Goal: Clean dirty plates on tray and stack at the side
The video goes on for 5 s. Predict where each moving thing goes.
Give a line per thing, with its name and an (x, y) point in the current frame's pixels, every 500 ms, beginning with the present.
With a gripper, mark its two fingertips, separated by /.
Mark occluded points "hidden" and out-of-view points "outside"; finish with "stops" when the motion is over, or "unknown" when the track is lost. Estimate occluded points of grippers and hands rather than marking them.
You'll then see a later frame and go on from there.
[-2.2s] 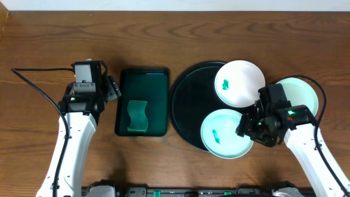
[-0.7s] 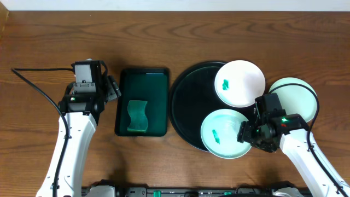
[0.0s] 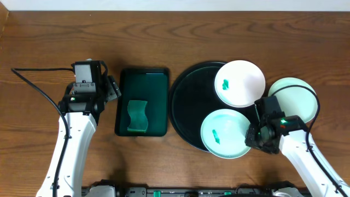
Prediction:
mint plate with green smear: (227, 134) (215, 124) (211, 114) (207, 119) (208, 121) (208, 121) (208, 120) (209, 118) (210, 117) (212, 119) (212, 119)
robot's left gripper: (88, 93)/(110, 84) (88, 93)/(110, 84) (88, 93)/(110, 84) (88, 93)/(110, 84) (88, 93)/(110, 84) (88, 93)/(110, 84) (88, 93)/(110, 84) (88, 93)/(110, 84) (91, 95)/(113, 86) (131, 101)/(143, 98) (132, 109)/(148, 105)
robot's right gripper: (250, 141)/(259, 145) (239, 129)/(239, 129) (235, 121)/(235, 121) (230, 125)/(232, 125) (229, 117)/(241, 120) (228, 115)/(238, 115) (231, 114)/(232, 114) (234, 114)/(234, 114) (234, 115)/(234, 115) stops

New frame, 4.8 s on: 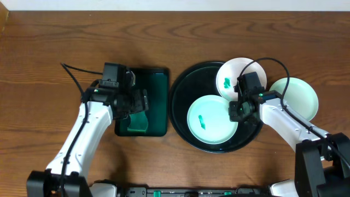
green sponge: (138, 116) (138, 116) (138, 116) (138, 116) (138, 116) (138, 116) (138, 116) (137, 113) (136, 104) stops
robot's left gripper: (130, 106)/(149, 102) (133, 113)/(146, 109) (132, 115)/(143, 112) (136, 113)/(146, 111) (132, 113)/(143, 110) (133, 116)/(142, 114) (137, 115)/(138, 115) (135, 116)/(136, 116) (138, 100)/(139, 100) stops

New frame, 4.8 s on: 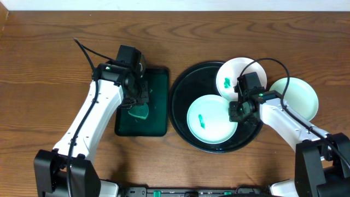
mint plate with green smear: (212, 119) (212, 119) (212, 119) (212, 119) (212, 119) (211, 118) (208, 117) (207, 116) (206, 116) stops
green sponge: (138, 105) (138, 105) (138, 105) (139, 106) (135, 107) (136, 106) (147, 103) (175, 105) (192, 112) (195, 113) (195, 113)
robot's left gripper: (140, 99)/(141, 99) (140, 99)/(141, 99) (140, 99)/(141, 99) (138, 102)/(140, 102) (130, 104)/(132, 103) (134, 103)/(136, 103) (144, 97)/(145, 97) (174, 99)/(175, 98) (193, 108)/(195, 108) stops
robot's right gripper: (236, 115)/(236, 115) (236, 115)/(236, 115) (236, 115)/(236, 115) (236, 115)/(236, 115) (236, 115)/(236, 115) (233, 116)/(233, 116) (231, 115)/(231, 115) (231, 114)/(231, 114) (227, 113)/(231, 113) (228, 112)/(228, 112) (227, 113)/(227, 113)

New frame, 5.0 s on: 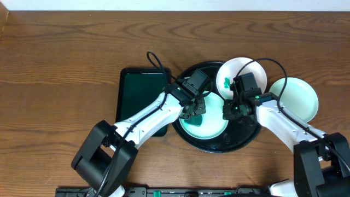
green sponge: (195, 113) (194, 113) (190, 110) (187, 106) (193, 110) (195, 111) (199, 110) (198, 110) (192, 114) (196, 116) (199, 118)
robot's left gripper: (194, 109)/(195, 108) (194, 109)/(195, 108) (187, 107)/(188, 107) (186, 101)/(188, 101) (191, 106)/(193, 106) (194, 109)/(195, 109) (206, 110)/(207, 110) (201, 102)/(202, 102) (190, 112)/(191, 112) (194, 114)/(196, 114) (205, 111)/(206, 111)

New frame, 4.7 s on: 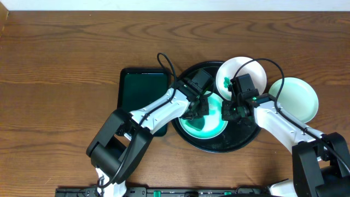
green sponge: (197, 117) (200, 118) (203, 119) (205, 119) (203, 117) (195, 115) stops
robot's left gripper: (200, 114)/(202, 114) (197, 110)/(198, 110) (193, 116)/(195, 116) (211, 118)/(212, 118) (206, 107)/(208, 107) (194, 109)/(195, 109) (194, 115)/(196, 115) (206, 120)/(207, 120) (201, 106)/(202, 106) (197, 109)/(198, 109) (193, 110)/(194, 110)

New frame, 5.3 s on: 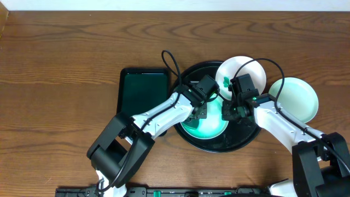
green sponge: (195, 117) (196, 115) (197, 113) (198, 116) (205, 119) (182, 100) (144, 107) (135, 112) stops
robot's left gripper: (193, 113)/(194, 113) (207, 117)/(208, 117) (202, 107)/(203, 107) (189, 112)/(191, 112) (209, 116)/(210, 116) (190, 99)/(192, 99) (139, 103)/(140, 102) (134, 111)/(135, 110) (131, 110)/(132, 109) stops

